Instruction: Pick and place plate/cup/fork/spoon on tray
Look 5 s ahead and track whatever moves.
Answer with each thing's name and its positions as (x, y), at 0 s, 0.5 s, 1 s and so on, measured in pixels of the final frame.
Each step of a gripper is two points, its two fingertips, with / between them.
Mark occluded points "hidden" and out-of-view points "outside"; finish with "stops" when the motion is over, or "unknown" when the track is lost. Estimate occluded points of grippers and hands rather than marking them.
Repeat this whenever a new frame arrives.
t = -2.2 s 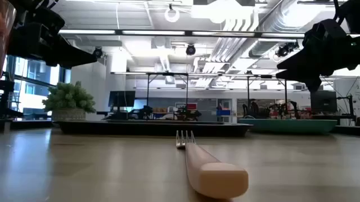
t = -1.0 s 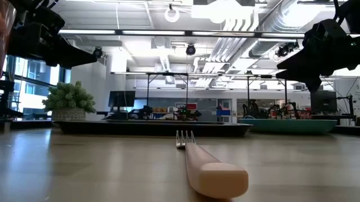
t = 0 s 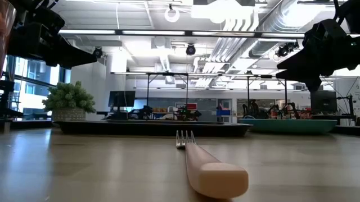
robot's left gripper: (97, 60)/(97, 59) (97, 60)/(97, 59) (97, 60)/(97, 59) (98, 59)/(97, 59) (97, 60)/(97, 58) (100, 54)/(100, 52) (99, 55)/(101, 50) outside outside outside outside

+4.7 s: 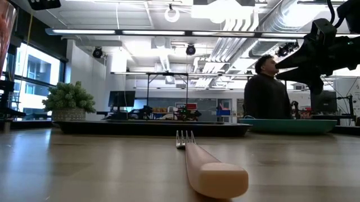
pink translucent cup: (4, 34) (4, 34) (4, 34) (4, 34) (4, 33) (20, 37) (47, 46) (110, 51) (126, 60) (127, 72) (125, 84)
robot's left gripper: outside outside (10, 9)/outside outside outside outside (50, 24)/(50, 24) (115, 37)/(115, 37) (120, 49)/(120, 49) (123, 58)/(123, 58) (122, 70)/(122, 70)
robot's right gripper: (275, 67)/(276, 76) (276, 67)/(276, 76) (276, 67)/(276, 76) (276, 67)/(276, 76) (275, 67)/(276, 76) (275, 67)/(276, 76) (275, 63)/(275, 72) (274, 58)/(274, 68) (274, 58)/(274, 69) (272, 62)/(274, 71) (272, 62)/(274, 71)

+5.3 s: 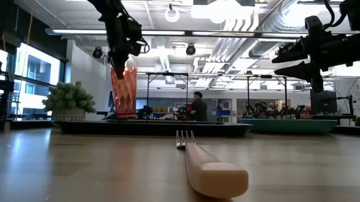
pink translucent cup: (124, 91) (122, 98) (120, 102) stops
robot's left gripper: (121, 78)/(121, 78) (118, 85)/(119, 85) (115, 88)/(115, 88) (115, 88)/(115, 88) (114, 88)/(116, 88) (115, 86)/(117, 86) (116, 81)/(118, 81) (116, 75)/(118, 74) (120, 60)/(123, 58) (136, 38)/(138, 35) (148, 37)/(149, 33)
robot's right gripper: (272, 62)/(274, 71) (272, 62)/(274, 71) (272, 62)/(274, 71) (272, 62)/(274, 71) (272, 62)/(274, 71) (272, 62)/(274, 71) (272, 62)/(274, 71) (272, 59)/(273, 69) (274, 31)/(273, 42) (276, 6)/(277, 16) (285, 40)/(290, 46)

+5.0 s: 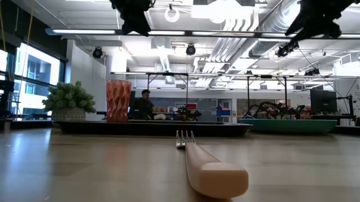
teal plate: (287, 126) (287, 126) (287, 126) (287, 126) (287, 126) (287, 126) (289, 126) (296, 124) (287, 109) (258, 89) (223, 70)
robot's left gripper: (148, 36)/(149, 33) (149, 31)/(150, 27) (155, 13)/(156, 8) (149, 16)/(149, 11) (146, 25)/(147, 19) (145, 28)/(146, 22) (143, 30)/(144, 25) (141, 32)/(142, 27) (139, 25)/(139, 20) (129, 12)/(128, 6) (127, 13)/(126, 6)
robot's right gripper: (285, 38)/(289, 44) (284, 64)/(288, 69) (281, 84)/(285, 88) (278, 103)/(283, 104) (277, 115)/(282, 115) (277, 125)/(282, 123) (280, 127)/(281, 126) (283, 124)/(283, 124) (258, 95)/(258, 95) (236, 74)/(236, 74) (212, 54)/(212, 54)

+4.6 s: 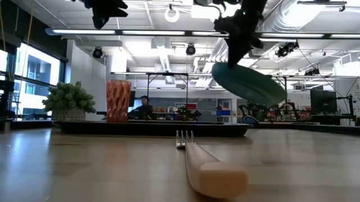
teal plate: (249, 84) (214, 65) (189, 66) (171, 83) (162, 100) (159, 110) (158, 112) (157, 115) (157, 118) stops
robot's left gripper: (128, 16)/(128, 10) (128, 10)/(127, 3) (130, 5)/outside stops
robot's right gripper: (229, 68)/(229, 68) (205, 49)/(205, 49) (189, 53)/(189, 53) (184, 79)/(184, 79) (183, 98)/(183, 98) (188, 107)/(188, 107) (188, 109)/(188, 109) (188, 114)/(188, 114) (189, 115)/(186, 113) (184, 104)/(181, 102) (194, 79)/(194, 79)

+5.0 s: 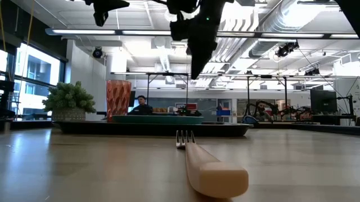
robot's left gripper: (130, 5)/outside (130, 5)/outside (132, 9)/(132, 3) (135, 21)/(137, 10) (150, 6)/outside outside outside (186, 28)/(200, 10) (179, 32)/(196, 11) outside (216, 20)/outside
robot's right gripper: (194, 79)/(194, 79) (229, 77)/(229, 77) (242, 50)/(243, 49) (250, 26)/(253, 27) (251, 24)/(254, 25) (252, 24)/(254, 25) (252, 24)/(254, 25) (250, 23)/(252, 24) (247, 22)/(249, 23) stops

